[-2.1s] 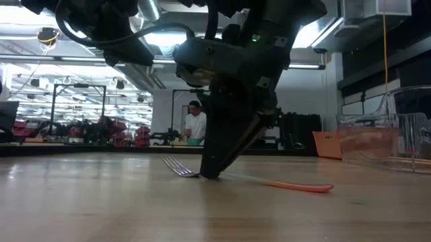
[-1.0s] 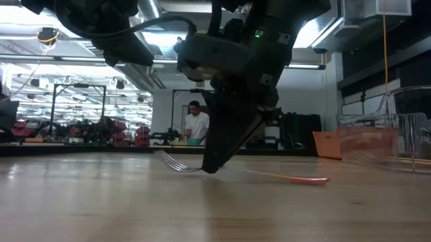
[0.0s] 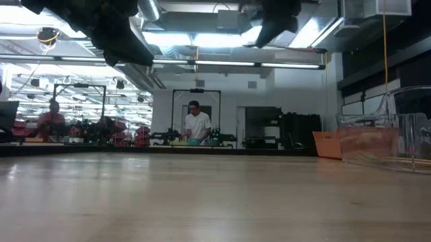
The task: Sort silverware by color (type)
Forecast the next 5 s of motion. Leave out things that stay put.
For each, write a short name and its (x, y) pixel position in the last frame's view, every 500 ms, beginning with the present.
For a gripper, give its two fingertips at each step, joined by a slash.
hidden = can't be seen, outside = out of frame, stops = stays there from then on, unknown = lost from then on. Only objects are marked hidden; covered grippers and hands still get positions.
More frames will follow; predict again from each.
fork with orange handle: (271, 47) (305, 56) (325, 75) (332, 113) hidden hidden hidden hidden hidden hidden hidden
robot's right gripper: (257, 46)/(257, 46) (297, 60)/(297, 60) (317, 78)/(317, 78) (328, 121)/(328, 121) (328, 130)/(328, 130) (331, 136)/(331, 136) (331, 139)/(331, 139) (331, 139)/(331, 139) (331, 139)/(331, 139) (331, 139)/(331, 139) (327, 139)/(330, 139)

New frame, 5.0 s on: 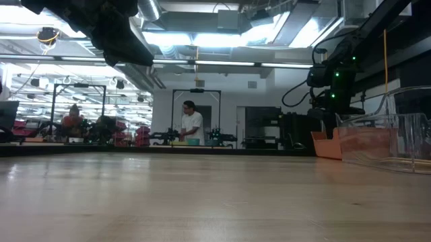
robot's left gripper: (152, 64)/(152, 61) (156, 58)/(157, 54) (172, 23)/(172, 16) (179, 19)/(179, 12) (186, 7)/outside (73, 26)/(55, 10) outside outside outside outside outside
robot's right gripper: (327, 139)/(330, 139) (327, 139)/(330, 139) (328, 133)/(331, 133) (321, 101)/(324, 102) (303, 78)/(305, 80) (305, 65)/(306, 68) stops

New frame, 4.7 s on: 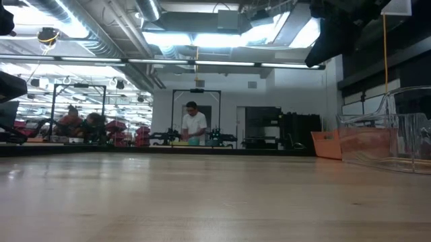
fork with pink handle: hidden hidden hidden (0, 194) (0, 194) (27, 173) (135, 101) (215, 74) (210, 90) (207, 97) (208, 95)
robot's left gripper: outside outside outside outside outside outside (106, 115)/(104, 115) (182, 89)/(181, 88) (198, 97)/(198, 96) (202, 101)/(202, 101) (204, 100)/(205, 99)
robot's right gripper: (305, 64)/(306, 66) (305, 64)/(306, 66) (305, 64)/(306, 66) (305, 64)/(306, 66) (305, 64)/(306, 66) (305, 64)/(306, 66) (297, 50)/(299, 58) (272, 11)/(269, 28) (238, 32)/(233, 45) (220, 62)/(215, 68) (210, 94)/(207, 94)

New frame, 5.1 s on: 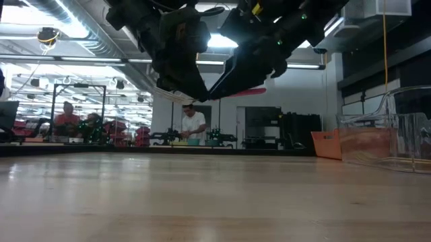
fork with pink handle: (209, 95) (210, 93) (212, 94) (214, 94) (222, 95) (237, 87) (289, 60) (343, 37) hidden hidden hidden
robot's left gripper: (205, 99)/(205, 99) (207, 98)/(207, 97) (207, 98)/(207, 97) (206, 99)/(207, 97) (207, 99)/(208, 97) (206, 83)/(206, 80) (199, 79)/(200, 77) stops
robot's right gripper: (210, 96)/(207, 96) (214, 101)/(210, 101) (213, 102)/(212, 102) (213, 102)/(212, 102) (213, 102)/(213, 102) (241, 99)/(240, 100) (289, 67)/(288, 67) (422, 27)/(419, 30) outside outside outside

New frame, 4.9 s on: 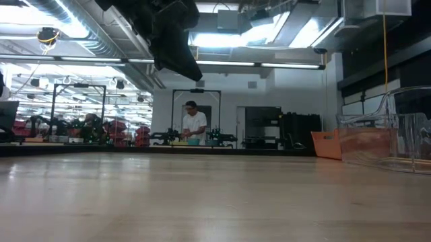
robot's left gripper: (199, 80)/(200, 78) (199, 80)/(200, 78) (199, 80)/(200, 78) (199, 80)/(199, 78) (199, 80)/(199, 78) (199, 80)/(199, 78) (199, 80)/(199, 78) (199, 80)/(199, 78) (199, 80)/(199, 78) (225, 48)/(226, 47) outside

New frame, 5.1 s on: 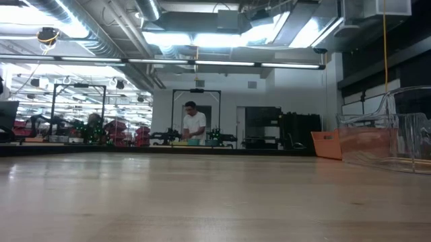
robot's left gripper: outside outside outside (97, 10)/(95, 7) (111, 35)/(109, 33) (114, 42)/(112, 40) (114, 42)/(112, 40) (114, 44)/(112, 42) (113, 51)/(111, 49) (115, 71)/(113, 69) (114, 73)/(113, 71)
robot's right gripper: outside outside outside outside outside/(348, 4) (346, 31)/(341, 36) (333, 56)/(328, 60) (324, 66)/(321, 69) (325, 77)/(321, 79) (325, 96)/(323, 98) (326, 107)/(324, 108)

